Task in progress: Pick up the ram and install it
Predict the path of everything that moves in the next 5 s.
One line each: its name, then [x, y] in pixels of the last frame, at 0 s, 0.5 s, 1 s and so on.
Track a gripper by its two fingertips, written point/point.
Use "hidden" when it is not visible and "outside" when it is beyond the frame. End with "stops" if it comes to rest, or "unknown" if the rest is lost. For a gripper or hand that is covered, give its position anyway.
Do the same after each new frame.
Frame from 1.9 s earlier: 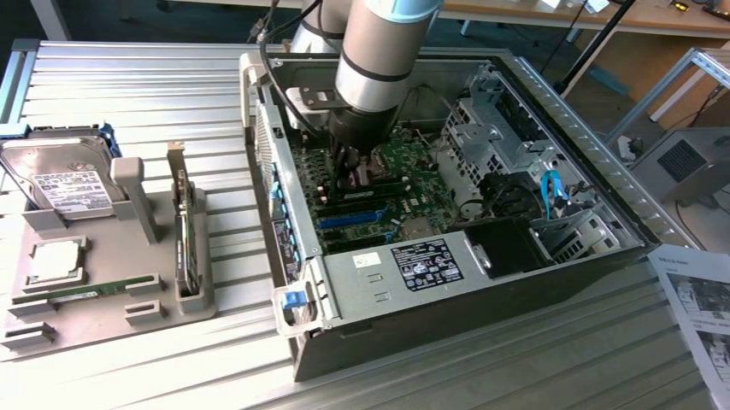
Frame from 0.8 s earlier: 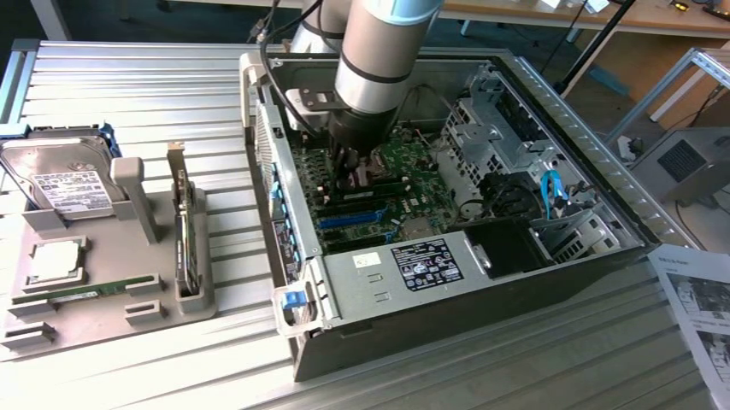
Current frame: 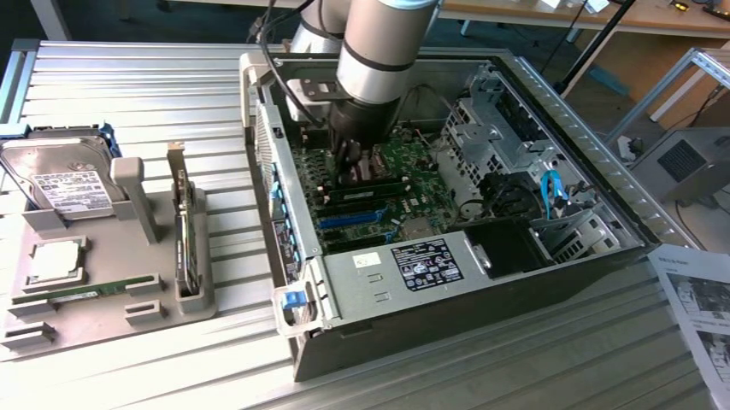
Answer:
gripper: [340, 188]/[340, 188] [342, 182]/[342, 182] [344, 176]/[344, 176] [345, 172]/[345, 173] [346, 169]/[346, 169] [347, 166]/[347, 166] [348, 164]/[348, 164] [349, 164]/[349, 164] [353, 163]/[354, 164] [362, 162]/[362, 163] [369, 162]/[369, 162]

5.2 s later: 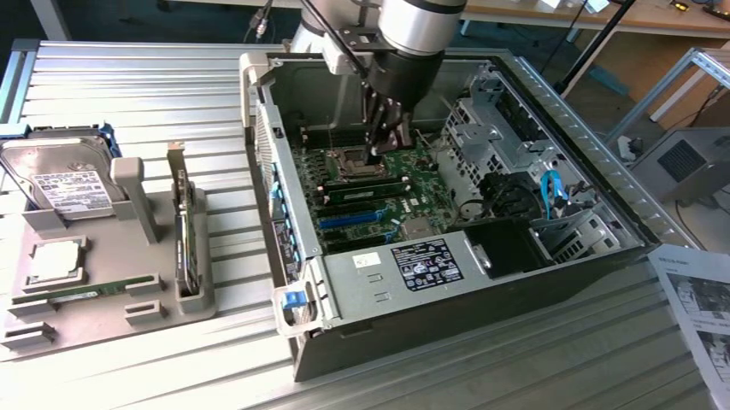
gripper: [371, 161]/[371, 162] [374, 161]/[375, 161] [375, 161]/[375, 161] [375, 159]/[376, 160] [376, 156]/[376, 157] [378, 153]/[378, 153] stops

